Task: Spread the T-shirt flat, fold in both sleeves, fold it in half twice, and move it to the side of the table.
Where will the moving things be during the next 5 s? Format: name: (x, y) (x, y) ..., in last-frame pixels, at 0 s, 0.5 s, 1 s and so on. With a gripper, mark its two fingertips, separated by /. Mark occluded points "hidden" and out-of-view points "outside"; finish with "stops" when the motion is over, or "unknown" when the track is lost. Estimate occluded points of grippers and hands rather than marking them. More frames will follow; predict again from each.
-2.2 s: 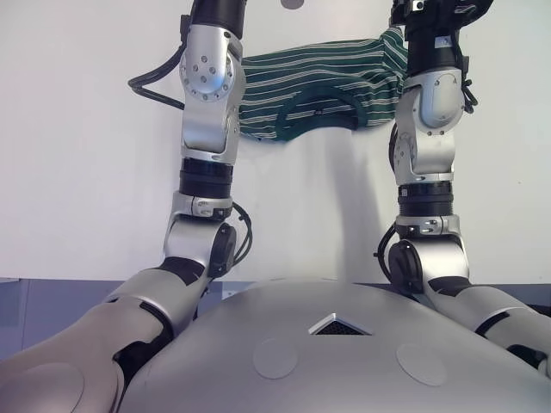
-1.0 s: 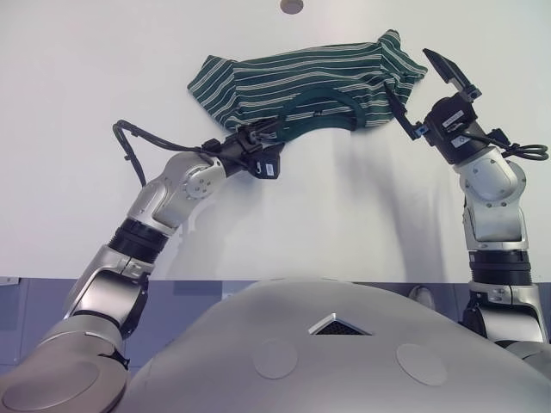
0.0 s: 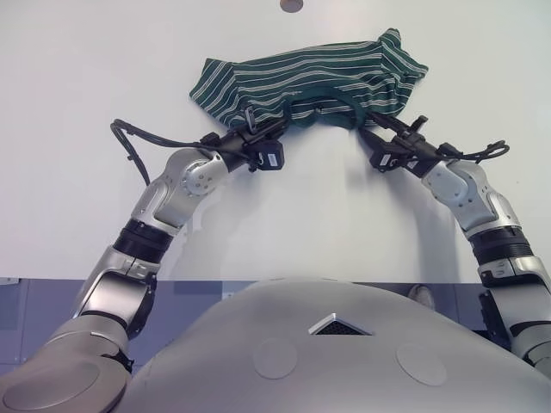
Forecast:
green striped T-shirt: (309, 86) (314, 68) (315, 52) (312, 45) (310, 14) (315, 32) (301, 206) stops
left gripper: (286, 120)/(287, 126) (283, 49)/(285, 54) outside outside outside (270, 91)/(269, 96) (215, 310)/(211, 313) (247, 192)/(246, 216) (278, 75)/(282, 119) (244, 97)/(270, 108) (268, 128)/(287, 142)
right gripper: (367, 112)/(359, 129) (398, 45)/(395, 50) outside outside outside (383, 74)/(383, 79) (393, 295)/(391, 300) (399, 201)/(395, 221) (406, 108)/(399, 142) (352, 94)/(326, 82) (364, 106)/(337, 93)

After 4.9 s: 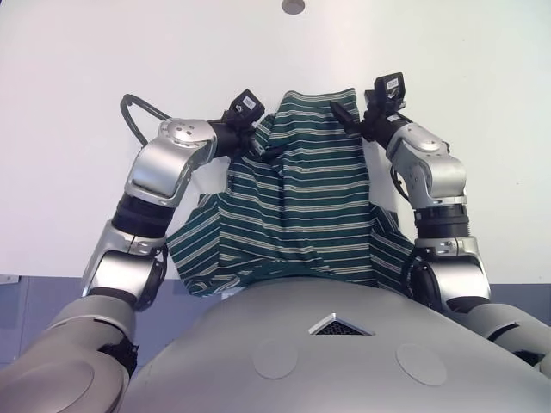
green striped T-shirt: (301, 206) (301, 206) (288, 179) (275, 151) (275, 151) (275, 151) (275, 150) (275, 146) (275, 144) (274, 143) (279, 152)
left gripper: (264, 131)/(287, 149) (282, 118)/(288, 116) (291, 119)/(294, 120) (299, 120)/(300, 125) (321, 112)/(323, 131) (303, 118)/(304, 127) (295, 89)/(296, 93) (287, 40)/(287, 45) outside (264, 43)/(266, 49) (242, 53)/(244, 62)
right gripper: (355, 113)/(331, 102) (399, 78)/(362, 61) (450, 55)/(408, 34) (501, 31)/(453, 6) (497, 35)/(451, 13) (492, 38)/(446, 15) (489, 39)/(443, 16) (483, 36)/(437, 16) (465, 27)/(416, 12) (436, 11)/(381, 11) (409, 29)/(360, 55)

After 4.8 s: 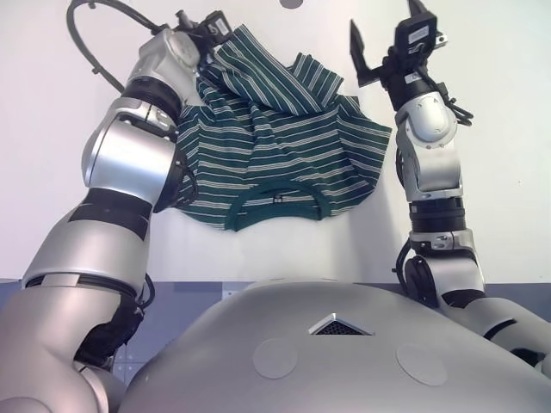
green striped T-shirt: (271, 142) (290, 168) (310, 194) (311, 200) (292, 179) (274, 157) (277, 154) (290, 138) (297, 127) stops
left gripper: (233, 32)/(237, 36) (255, 85)/(254, 101) (276, 138)/(272, 166) (314, 92)/(313, 103) outside outside outside outside (185, 15)/(213, 19) (180, 125)/(194, 117) (181, 152)/(189, 145)
right gripper: (412, 0)/(352, 19) (406, 74)/(372, 108) (401, 147)/(391, 198) (372, 213)/(377, 266) (359, 229)/(366, 280) (359, 188)/(357, 241) (375, 18)/(343, 73) (372, 31)/(343, 52) (474, 5)/(394, 9) (533, 53)/(451, 61) (549, 52)/(469, 63)

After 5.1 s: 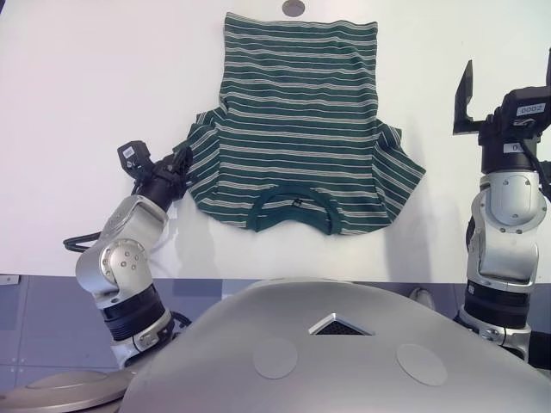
left gripper: (182, 152)/(189, 146) (183, 150)/(188, 147) (216, 141)/(222, 142) (252, 148)/(260, 151) (242, 85)/(253, 86) (238, 60)/(251, 61) (237, 59)/(250, 60) (238, 59)/(250, 59) (219, 45)/(240, 69) (219, 173)/(215, 202) (223, 188)/(218, 210)
right gripper: (549, 48)/(471, 59) (545, 46)/(465, 59) (537, 51)/(459, 65) (514, 76)/(445, 88) (450, 149)/(412, 147) (422, 174)/(408, 170) (408, 159)/(403, 159) (357, 158)/(351, 161) (364, 134)/(349, 152) (425, 168)/(410, 195) (418, 198)/(404, 221)

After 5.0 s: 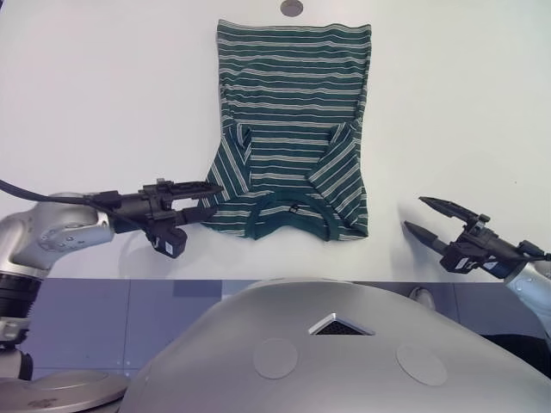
green striped T-shirt: (290, 132) (290, 132) (290, 132) (290, 132) (290, 132) (295, 151) (300, 170) (306, 117) (296, 110) stops
left gripper: (223, 188)/(218, 210) (198, 175)/(189, 194) (206, 186)/(199, 200) (214, 197)/(209, 206) (221, 208)/(220, 213) (221, 217)/(219, 222) (221, 225)/(219, 231) (246, 58)/(244, 64) (224, 63)/(224, 69) (205, 49)/(213, 46) (244, 15)/(275, 23)
right gripper: (418, 198)/(404, 221) (412, 196)/(394, 219) (392, 204)/(381, 221) (372, 211)/(367, 223) (352, 219)/(354, 225) (376, 218)/(378, 224) (399, 217)/(401, 223) (413, 75)/(413, 81) (373, 60)/(372, 67) (364, 57)/(359, 53) (426, 22)/(407, 12)

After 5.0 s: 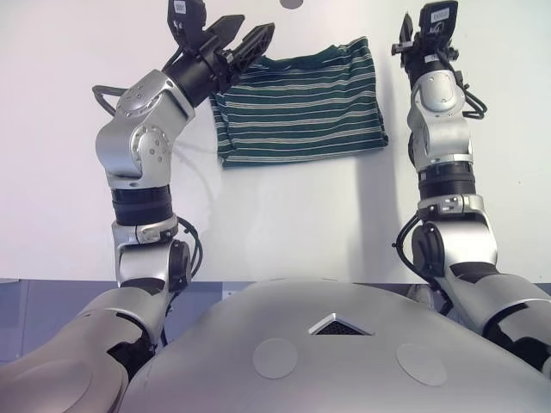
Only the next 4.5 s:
green striped T-shirt: (296, 107) (296, 107) (300, 109) (341, 157) (351, 169) (351, 169) (345, 172) (337, 176) (325, 183) (324, 170)
left gripper: (244, 15)/(275, 23) (270, 69)/(286, 77) outside (275, 59)/(294, 106) (280, 161)/(276, 197) (302, 186)/(292, 218) (298, 201)/(290, 222) (286, 219)/(281, 227) (271, 218)/(269, 222) (273, 161)/(272, 167)
right gripper: (426, 22)/(407, 12) (305, 34)/(289, 54) (262, 120)/(258, 137) (351, 200)/(358, 214) (415, 226)/(416, 245) (398, 224)/(395, 244) (381, 213)/(380, 229) (368, 202)/(370, 211) (371, 191)/(373, 199) (383, 158)/(383, 164)

